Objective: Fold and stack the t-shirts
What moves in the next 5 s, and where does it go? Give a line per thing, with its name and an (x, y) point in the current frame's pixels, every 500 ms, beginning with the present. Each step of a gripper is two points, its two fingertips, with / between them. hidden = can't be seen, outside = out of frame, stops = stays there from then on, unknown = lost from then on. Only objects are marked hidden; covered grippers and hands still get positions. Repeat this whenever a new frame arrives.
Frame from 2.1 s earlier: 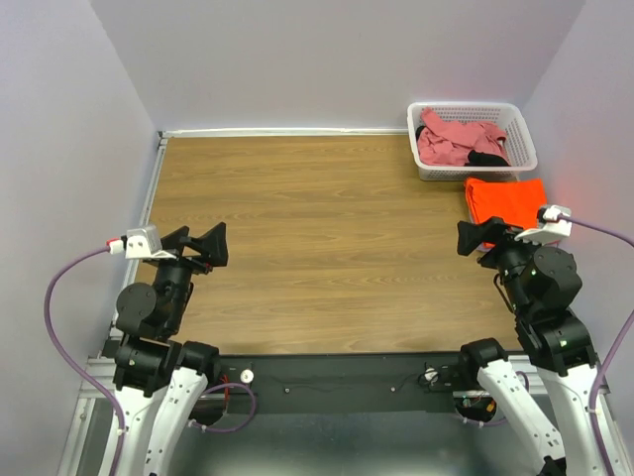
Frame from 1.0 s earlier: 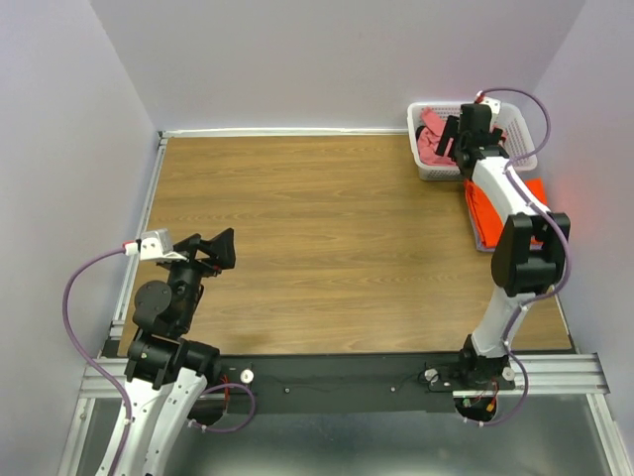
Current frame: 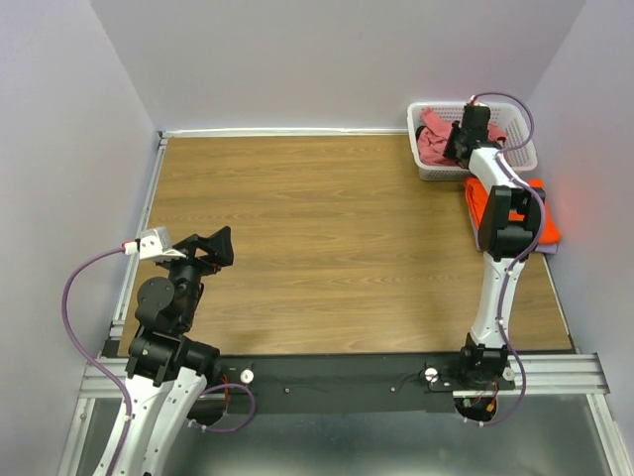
pink t-shirt: (459, 140) (454, 135) (441, 119) (405, 130) (318, 202) (315, 269) (315, 269) (315, 269) (315, 269) (315, 269) (314, 262)
robot's left gripper: (198, 233)/(227, 226) (198, 233)/(226, 226) (199, 232)/(227, 227) (202, 231)/(229, 228) (203, 231)/(231, 228) (217, 231)/(245, 226) (231, 249)/(258, 240) (232, 258)/(257, 246) (235, 259)/(260, 247) (239, 255)/(264, 243) (261, 232)/(261, 232)
robot's right gripper: (446, 152)/(452, 154) (447, 139)/(447, 139) (467, 65)/(467, 65) (410, 60)/(410, 60) (349, 150)/(349, 150) (372, 220)/(385, 217) (348, 255)/(362, 255) (349, 250)/(367, 256) (359, 248)/(359, 248) (359, 254)/(359, 254) (365, 249)/(365, 249)

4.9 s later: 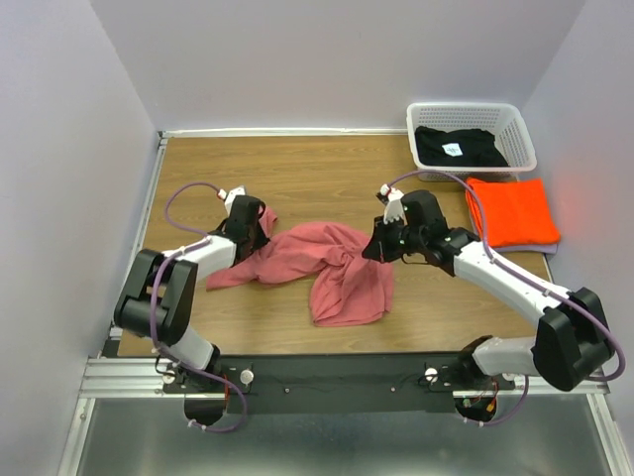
pink t-shirt: (314, 268) (309, 236) (293, 244) (301, 257) (310, 262) (321, 260) stops
robot's left gripper: (259, 238)/(261, 237) (245, 162)/(245, 162) (200, 242)/(212, 230) (209, 244)/(227, 231) (227, 243)/(245, 233) (259, 193)/(280, 186) (202, 248)/(223, 230) (195, 263)/(214, 243) (208, 233)/(208, 233) (275, 196)/(283, 194) (229, 212)/(251, 202)
robot's right gripper: (364, 253)/(364, 253) (373, 194)/(373, 194) (365, 276)/(373, 265) (351, 258)/(363, 253) (356, 238)/(368, 238) (367, 225)/(380, 226) (336, 244)/(351, 240) (341, 265)/(356, 259) stops

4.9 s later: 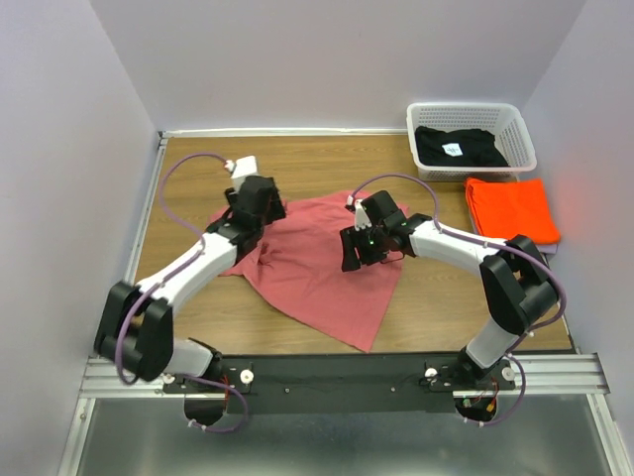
pink t-shirt: (318, 260) (319, 253) (320, 246) (320, 239) (319, 234) (319, 234) (323, 232) (328, 222) stops
robot's left gripper: (252, 209)/(275, 203) (202, 230)/(221, 218) (211, 244)/(228, 233) (211, 249)/(225, 239) (204, 260)/(218, 248) (222, 254)/(230, 250) (242, 269)/(245, 267) (258, 267)/(265, 263) (218, 256)/(234, 246) (212, 260)/(233, 252) (216, 256)/(231, 251)
robot's right gripper: (343, 269)/(358, 263) (346, 272)/(362, 268) (359, 265)/(375, 264) (364, 219)/(377, 223) (367, 224)/(381, 227) (349, 253)/(363, 252) (356, 254)/(371, 254) (369, 222)/(384, 226) (377, 232)/(393, 235) (383, 242)/(400, 245) (387, 237)/(405, 240)

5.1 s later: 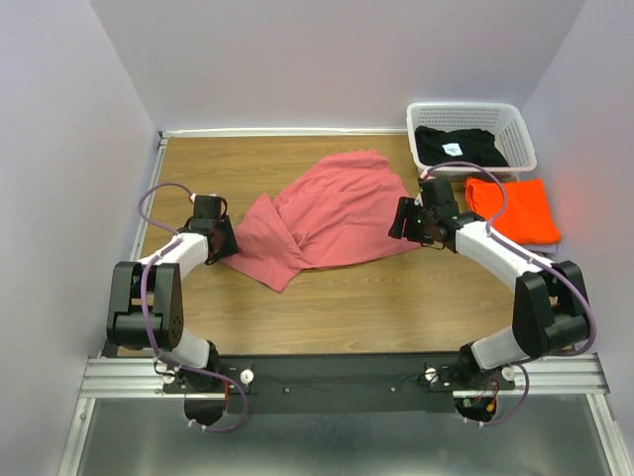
pink t-shirt: (329, 218) (329, 218) (329, 218) (329, 218) (329, 218) (329, 218) (298, 187) (263, 152) (236, 142) (268, 214) (286, 224)
robot's left gripper: (218, 255)/(233, 251) (229, 253)/(237, 251) (232, 258)/(232, 258) (227, 249)/(227, 249) (226, 247)/(226, 247) (226, 247)/(226, 247) (223, 223)/(223, 223) (151, 100)/(151, 100) outside (36, 52)/(36, 52) (196, 128)/(196, 128)
robot's right gripper: (391, 233)/(409, 236) (398, 226)/(417, 230) (410, 230)/(431, 236) (422, 243)/(442, 251) (419, 237)/(434, 243) (421, 237)/(430, 240) (415, 235)/(415, 235) (429, 110)/(429, 110) (484, 97)/(484, 97) (449, 113)/(449, 113) (409, 169)/(409, 169)

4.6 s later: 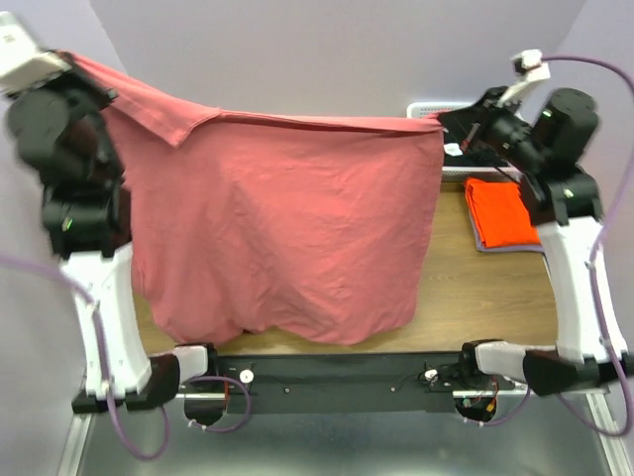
pink t-shirt: (273, 216) (287, 225) (301, 233) (303, 233) (302, 237) (302, 239) (302, 239) (302, 240) (307, 243) (316, 247) (324, 252)
robot's left gripper: (64, 52)/(64, 52) (204, 134)/(204, 134) (219, 150)/(219, 150) (206, 140)/(206, 140) (217, 201)/(217, 201) (215, 199)/(215, 199) (210, 208)/(214, 205) (208, 241)/(217, 234) (219, 274)/(225, 268) (212, 244)/(228, 231) (230, 232)/(252, 223)
robot's right gripper: (441, 115)/(441, 115) (408, 174)/(408, 174) (405, 171)/(405, 171) (412, 165)/(412, 165) (413, 179)/(413, 179) (412, 189)/(412, 189) (405, 194)/(421, 197) (383, 234)/(397, 238) (401, 257)/(414, 263) (401, 235)/(415, 241) (337, 225)/(349, 227)

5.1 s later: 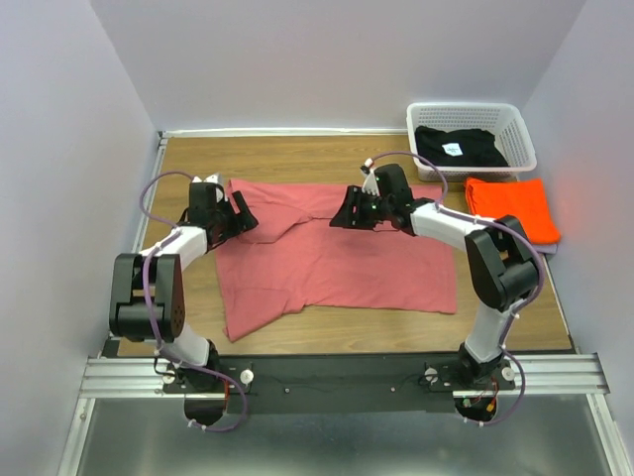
robot's left gripper: (236, 230)/(257, 222) (255, 220)/(262, 218) (262, 196)/(262, 196) (259, 179)/(259, 179) (260, 180)/(260, 180) (259, 181)/(259, 181) (259, 181)/(259, 181) (256, 182)/(256, 182) (246, 197)/(246, 197) (242, 219)/(242, 219) (238, 233)/(238, 233)
robot's right gripper: (331, 223)/(343, 225) (315, 226)/(325, 227) (294, 227)/(302, 226) (287, 227)/(292, 225) (282, 224)/(288, 221) (280, 222)/(286, 218) (283, 219)/(284, 219) (288, 221)/(288, 221) (294, 234)/(294, 234) (296, 236)/(296, 236) (299, 242)/(299, 242)

